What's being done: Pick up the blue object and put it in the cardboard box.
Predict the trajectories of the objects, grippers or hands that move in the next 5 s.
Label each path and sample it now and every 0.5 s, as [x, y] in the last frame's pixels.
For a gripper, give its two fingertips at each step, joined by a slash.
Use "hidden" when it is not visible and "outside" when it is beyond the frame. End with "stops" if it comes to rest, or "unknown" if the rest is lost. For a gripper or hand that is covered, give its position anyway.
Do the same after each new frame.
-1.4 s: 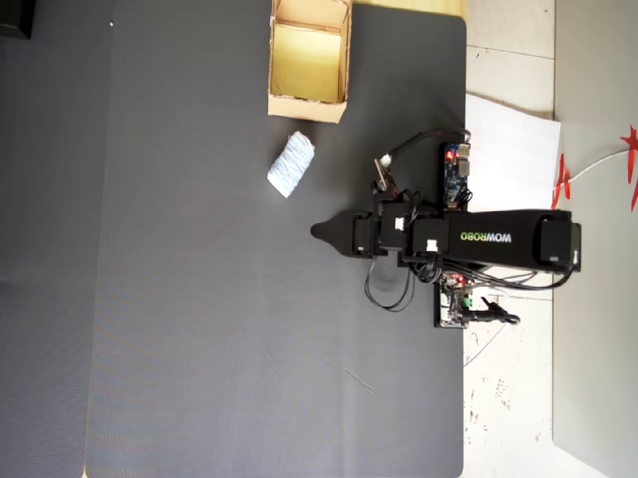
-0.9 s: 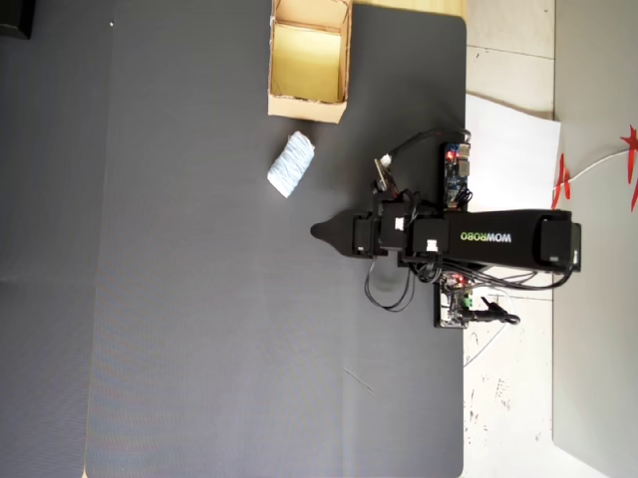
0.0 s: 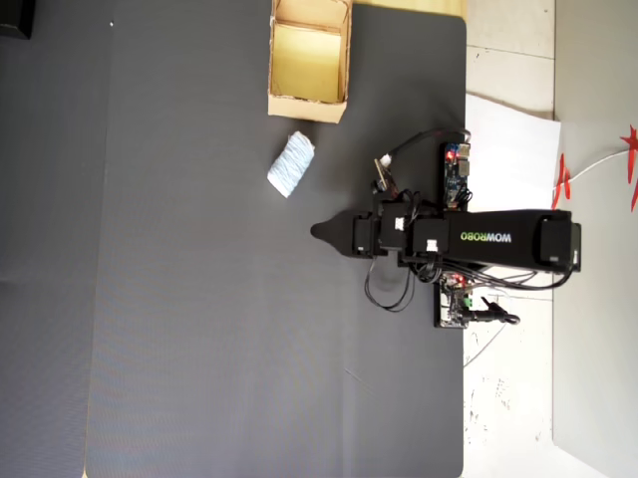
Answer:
black robot gripper: [311, 231]/[315, 232] [311, 231]/[315, 232] [311, 231]/[315, 232] [309, 230]/[313, 231] [307, 221]/[313, 225] [306, 182]/[318, 201] [289, 163]/[307, 185] [278, 154]/[296, 178] [274, 153]/[292, 174] [270, 152]/[287, 170] [279, 155]/[294, 172]

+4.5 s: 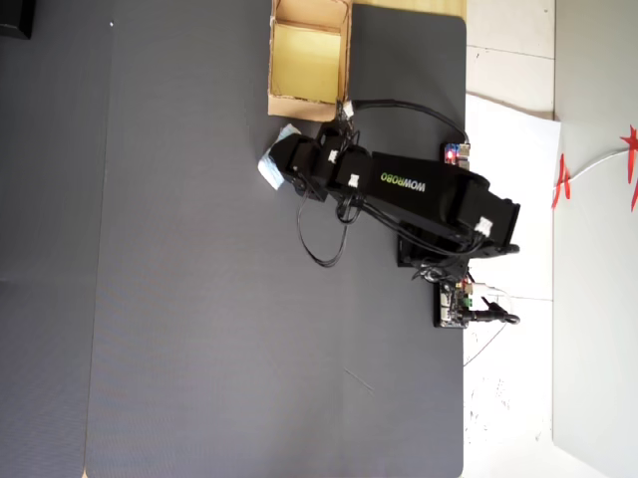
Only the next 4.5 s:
light blue yarn spool: [282, 156] [289, 157] [289, 73] [298, 71] [307, 69] [313, 76] [315, 82] stops
black robot gripper: [270, 152]/[287, 170] [279, 155]/[294, 172] [282, 65]/[291, 91] [293, 47]/[299, 80] [304, 30]/[308, 70] [298, 70]/[303, 100] [299, 174]/[304, 185] [307, 233]/[311, 235] [310, 243]/[314, 243] [310, 242]/[314, 243]

